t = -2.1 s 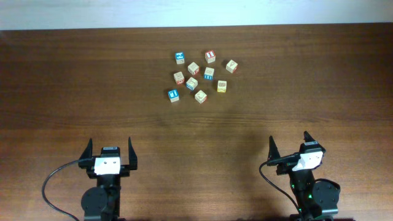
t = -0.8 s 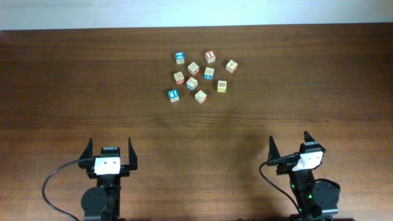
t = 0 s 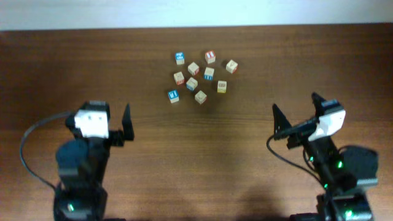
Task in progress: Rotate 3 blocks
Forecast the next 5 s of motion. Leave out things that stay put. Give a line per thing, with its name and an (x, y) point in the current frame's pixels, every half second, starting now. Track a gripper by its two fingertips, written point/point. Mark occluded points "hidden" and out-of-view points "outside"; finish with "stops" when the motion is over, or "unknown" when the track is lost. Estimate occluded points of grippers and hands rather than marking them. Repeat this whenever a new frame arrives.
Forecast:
yellow-edged wooden block: (222, 87) (222, 87) (223, 90) (226, 98) (228, 125) (222, 135) (222, 135) (223, 137) (228, 141) stops
wooden block with blue 5: (192, 83) (192, 83) (192, 83) (192, 83) (192, 83) (192, 84) (194, 84) (204, 96) (216, 141) (218, 146) (218, 146)
wooden block with blue 1: (173, 96) (173, 96) (173, 96) (173, 96) (173, 96) (173, 96) (173, 96) (173, 96) (173, 96) (173, 96) (175, 109)
robot's left gripper: (88, 109)/(126, 110) (101, 63)/(134, 65) (107, 67)/(139, 69) (107, 67)/(139, 69) (107, 67)/(139, 69) (107, 67)/(139, 69) (107, 67)/(139, 69) (107, 67)/(139, 69) (106, 67)/(138, 69) (167, 90)/(184, 87) (166, 100)/(172, 99)
robot's right gripper: (277, 108)/(312, 98) (228, 60)/(252, 53) (209, 80)/(226, 82) (221, 89)/(226, 90) (215, 127)/(219, 126) (193, 79)/(210, 76) (190, 81)/(199, 81) (205, 95)/(212, 95) (200, 129)/(214, 127) (244, 48)/(260, 52) (245, 48)/(262, 52)

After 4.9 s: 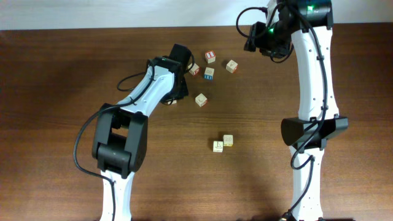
wooden block with blue 5: (218, 146) (218, 146) (218, 146) (218, 146) (218, 146) (218, 146) (218, 146) (218, 146) (215, 144) (207, 139) (206, 138)
wooden block with blue 1: (173, 98) (180, 135) (179, 140) (179, 141) (183, 140) (193, 137) stops
robot's left gripper: (169, 96)/(175, 95) (178, 134)/(187, 135) (152, 85)/(171, 83) (82, 59)/(107, 48) stops
robot's right gripper: (245, 48)/(261, 52) (246, 48)/(263, 52) (252, 37)/(271, 40) (187, 121)/(204, 116) (176, 143)/(184, 137) (194, 136)/(202, 135) (202, 98)/(213, 97) (212, 147)/(224, 147) (210, 148)/(219, 148) (204, 141)/(211, 138) (209, 141)/(211, 141)

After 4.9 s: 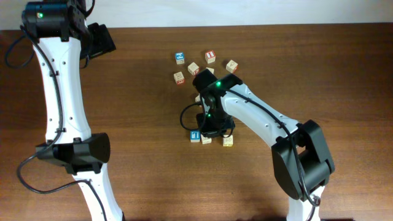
yellow-edged wooden block: (228, 141) (228, 141) (228, 141) (228, 141) (228, 141) (228, 141) (228, 141) (227, 141) (227, 141) (220, 136) (218, 135)
robot's right gripper: (209, 137)/(210, 137) (206, 147)/(207, 147) (208, 140)/(209, 140) (215, 132)/(216, 132) (213, 138)/(213, 138) (211, 138)/(211, 138) (224, 114)/(226, 114) (226, 134)/(238, 133) (224, 142)/(230, 141) (216, 136)/(222, 135) (214, 135)/(222, 135)

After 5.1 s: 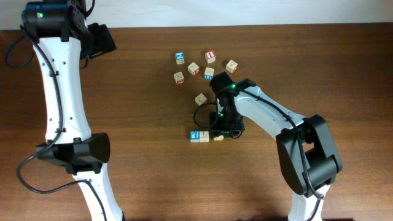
yellow-edged wooden block: (219, 136) (219, 136) (216, 136) (213, 136) stops
robot's left gripper: (78, 60)/(108, 48) (78, 60)/(108, 47) (78, 60)/(109, 48) (78, 60)/(109, 48) (86, 58)/(113, 49) (113, 79)/(142, 76) (159, 128)/(161, 127) (177, 134)/(177, 134) (183, 135)/(183, 135) stops
robot's right gripper: (215, 136)/(223, 136) (227, 123)/(233, 124) (222, 136)/(228, 136) (218, 134)/(223, 134) (232, 93)/(241, 93) (279, 109)/(290, 108) (231, 134)/(233, 134) (226, 133)/(226, 133) (223, 132)/(223, 132) (220, 136)/(220, 136) (216, 137)/(216, 137)

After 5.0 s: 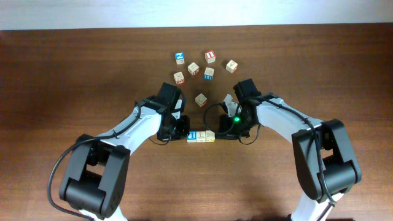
yellow-edged wooden block: (211, 136) (211, 136) (208, 135) (203, 133) (196, 130) (190, 130) (184, 129) stops
wooden block with blue 5: (201, 136) (201, 136) (199, 135) (193, 133) (189, 132) (186, 131) stops
wooden block with blue 1: (192, 136) (192, 135) (190, 135) (184, 134) stops
robot's left gripper: (185, 135)/(185, 135) (187, 135)/(187, 135) (187, 135)/(187, 135) (180, 134)/(180, 134) (174, 133)/(174, 133) (179, 134)/(179, 134) (170, 129)/(170, 129) stops
robot's right gripper: (216, 137)/(216, 137) (216, 137)/(217, 137) (216, 138)/(216, 138) (207, 133)/(208, 133) (199, 130)/(199, 130) (185, 129)/(185, 129) (181, 123)/(181, 123) (198, 129)/(198, 129) (191, 127)/(191, 127) (194, 131)/(194, 131) (189, 129)/(190, 129)

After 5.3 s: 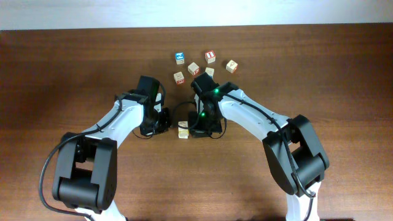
robot's left gripper: (168, 129)/(168, 129) (168, 129)/(168, 129) (168, 129)/(168, 129) (149, 102)/(149, 102) (115, 89)/(148, 87) (115, 89)/(148, 87) (115, 89)/(148, 87) (115, 89)/(148, 87) (111, 82)/(145, 80) (84, 113)/(122, 113) (94, 139)/(129, 140)
robot's right gripper: (193, 136)/(193, 136) (191, 136)/(191, 136) (189, 134)/(189, 134) (215, 112)/(217, 112) (259, 105)/(296, 97) (295, 92)/(336, 90) (283, 131)/(315, 130) (279, 135)/(311, 134) stops

